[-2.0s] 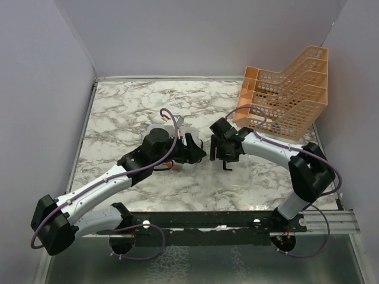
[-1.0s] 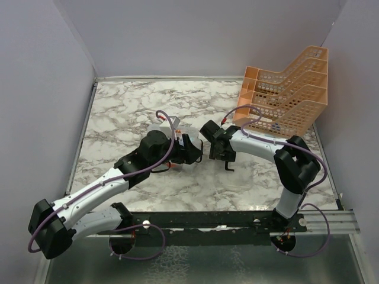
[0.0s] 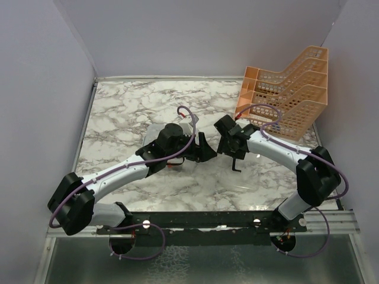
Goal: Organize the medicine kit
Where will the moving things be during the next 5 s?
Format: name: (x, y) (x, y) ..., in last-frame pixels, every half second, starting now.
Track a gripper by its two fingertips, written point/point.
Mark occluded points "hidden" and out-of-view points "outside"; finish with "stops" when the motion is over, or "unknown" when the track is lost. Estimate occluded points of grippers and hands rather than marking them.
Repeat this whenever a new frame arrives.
robot's left gripper: (206, 152)/(217, 154) (207, 155)/(218, 157) (197, 152)/(209, 153) (196, 154)/(209, 156) (202, 160)/(215, 162) (204, 166)/(217, 168) (204, 165)/(217, 168) (202, 166)/(215, 169) (206, 168)/(220, 171) (209, 171)/(223, 172) (210, 171)/(224, 173)
robot's right gripper: (223, 152)/(236, 156) (224, 155)/(239, 160) (224, 157)/(237, 161) (224, 157)/(237, 161) (226, 155)/(235, 157) (223, 154)/(237, 159) (223, 157)/(240, 162) (226, 158)/(237, 161) (226, 153)/(236, 156) (225, 154)/(238, 158) (226, 159)/(242, 163)

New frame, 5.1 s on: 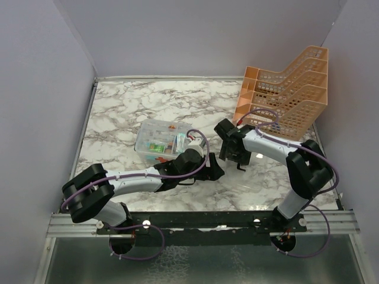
clear plastic lid with black handle: (243, 163) (244, 162) (244, 161) (243, 160) (242, 160) (242, 159) (242, 159) (243, 156) (229, 124) (214, 89) (205, 68)
robot's left gripper: (210, 171)/(224, 172) (208, 171)/(223, 172) (209, 172)/(224, 173) (214, 172)/(228, 172) (218, 171)/(230, 171) (223, 170)/(231, 169) (224, 168)/(229, 168) (222, 165)/(227, 165) (214, 145)/(218, 143) (192, 107)/(194, 104) (186, 90)/(187, 86)
robot's right gripper: (226, 159)/(242, 163) (230, 161)/(241, 163) (229, 157)/(240, 160) (228, 156)/(239, 159) (227, 156)/(238, 159) (227, 155)/(238, 159) (224, 150)/(240, 156) (230, 134)/(246, 143) (237, 127)/(251, 136) (232, 108)/(243, 117) (211, 91)/(217, 104)

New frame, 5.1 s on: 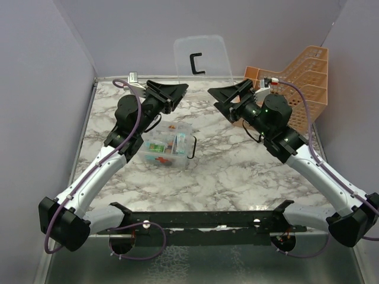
clear plastic lid with black handle: (203, 64) (202, 62) (203, 72) (188, 90) (162, 118) (159, 131) (159, 135) (162, 136) (166, 136) stops
robot's left gripper: (186, 88)/(186, 84) (185, 86)/(185, 82) (180, 94)/(183, 81) (147, 88)/(163, 79) (121, 81)/(144, 74) (118, 114)/(138, 106) (123, 133)/(140, 123) (127, 138)/(142, 128) (133, 140)/(146, 132) stops
robot's right gripper: (210, 90)/(215, 103) (205, 79)/(205, 86) (204, 81)/(204, 84) (190, 97)/(191, 99) (172, 122)/(173, 123) (169, 129)/(170, 131) (174, 133)/(175, 135) (178, 136)/(181, 138) (180, 133)/(186, 140) (182, 131)/(190, 138) (186, 134)/(195, 140)

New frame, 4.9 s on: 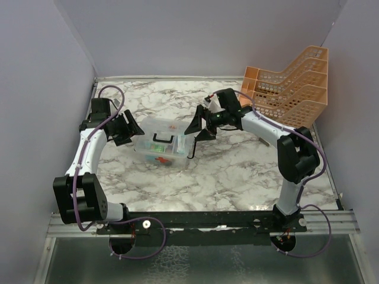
clear plastic lid with black handle: (165, 136) (165, 137) (164, 137) (164, 138) (164, 138) (167, 138) (173, 138) stops
clear medicine box with red cross: (165, 144) (165, 144) (165, 144) (165, 144) (165, 144) (167, 144) (174, 144) stops
robot's left gripper: (132, 139)/(143, 133) (132, 137)/(142, 131) (132, 144)/(140, 140) (127, 136)/(140, 129) (134, 139)/(142, 134) (138, 140)/(143, 136) (142, 145)/(150, 139) (134, 129)/(148, 123) (149, 113)/(168, 113) (165, 121)/(184, 126) (164, 126)/(183, 135)
robot's right gripper: (185, 133)/(195, 140) (190, 138)/(196, 142) (192, 143)/(197, 145) (192, 135)/(201, 137) (187, 136)/(196, 138) (191, 135)/(196, 136) (198, 131)/(203, 132) (200, 131)/(210, 137) (202, 127)/(210, 134) (212, 125)/(214, 135) (206, 128)/(207, 139)

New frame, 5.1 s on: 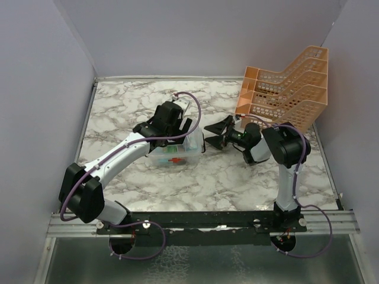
robot's left gripper: (163, 125)/(181, 134) (162, 125)/(180, 134) (162, 125)/(180, 134) (159, 128)/(179, 137) (158, 133)/(177, 142) (159, 133)/(178, 141) (160, 133)/(179, 141) (161, 133)/(180, 141) (154, 113)/(176, 118) (124, 134)/(141, 125) (135, 143)/(144, 130)
robot's right gripper: (205, 128)/(205, 139) (202, 124)/(200, 136) (202, 124)/(201, 135) (196, 127)/(202, 136) (194, 133)/(202, 140) (197, 132)/(205, 136) (200, 133)/(203, 134) (198, 132)/(202, 134) (195, 121)/(209, 123) (170, 126)/(185, 122) (160, 135)/(173, 126)

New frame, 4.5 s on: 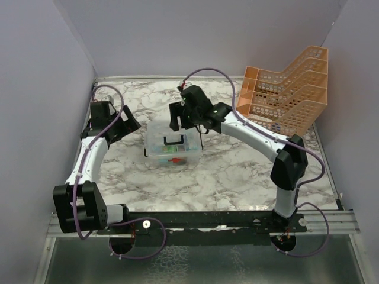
robot's left gripper: (124, 134)/(141, 125) (135, 143)/(144, 129) (142, 149)/(144, 132) (145, 148)/(142, 130) (147, 149)/(145, 131) (148, 145)/(144, 127) (145, 138)/(146, 122) (145, 147)/(153, 132) (146, 155)/(149, 137) (152, 152)/(148, 133) (148, 147)/(146, 128)
robot's right gripper: (171, 126)/(186, 122) (160, 135)/(173, 126) stops

